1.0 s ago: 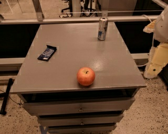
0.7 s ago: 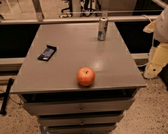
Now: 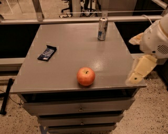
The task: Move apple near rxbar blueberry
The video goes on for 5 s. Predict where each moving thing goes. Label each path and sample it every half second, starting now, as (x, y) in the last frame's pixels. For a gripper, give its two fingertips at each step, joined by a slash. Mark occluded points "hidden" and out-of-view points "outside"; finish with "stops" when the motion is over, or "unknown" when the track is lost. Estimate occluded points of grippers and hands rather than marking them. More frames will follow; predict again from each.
red apple: (86, 76) (86, 76) (86, 76) (86, 76) (86, 76) (86, 76) (86, 75) (91, 69) (90, 70) (80, 60) (71, 49)
robot gripper: (128, 83)/(130, 41) (106, 91)/(110, 49) (94, 93)/(99, 53) (87, 94)/(92, 55) (84, 94)/(90, 57) (82, 88)/(86, 65) (81, 84)/(85, 66) (86, 78)/(89, 60) (85, 79)/(88, 61) (76, 68)/(79, 51) (66, 57)/(70, 42)

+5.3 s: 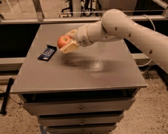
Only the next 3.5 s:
red apple: (65, 43) (63, 43) (60, 43) (61, 43) (62, 43) stops
robot gripper: (60, 50)/(64, 36) (59, 50)/(62, 36) (57, 50)/(60, 37) (58, 50)/(61, 37) (59, 50)/(61, 37) (64, 52)/(69, 34) (70, 55)/(77, 31) (74, 57)/(82, 30)

